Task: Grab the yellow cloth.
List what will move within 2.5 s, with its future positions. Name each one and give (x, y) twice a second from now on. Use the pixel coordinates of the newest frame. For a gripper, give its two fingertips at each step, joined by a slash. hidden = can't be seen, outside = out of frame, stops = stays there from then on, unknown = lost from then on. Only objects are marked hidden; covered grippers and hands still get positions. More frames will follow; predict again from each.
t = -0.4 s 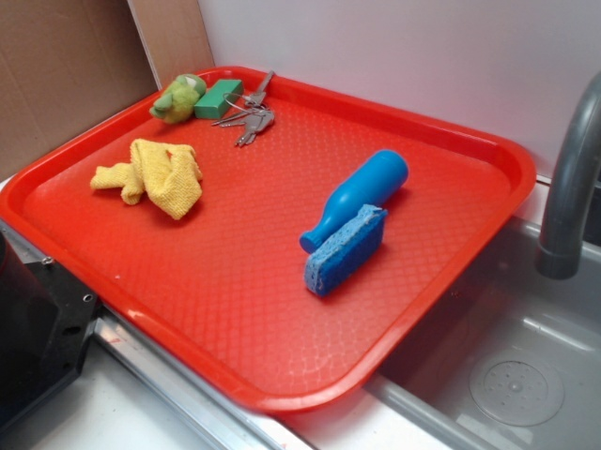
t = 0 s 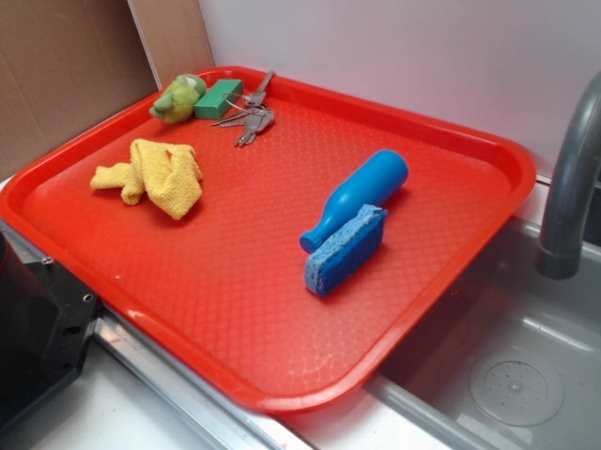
yellow cloth: (156, 175) (156, 175) (161, 184) (168, 185) (173, 172) (143, 67)
robot's right gripper: outside (62, 71)/(132, 77) (101, 171)/(173, 163) (132, 186)/(190, 192) (145, 147)/(171, 151) (128, 20)/(149, 22)

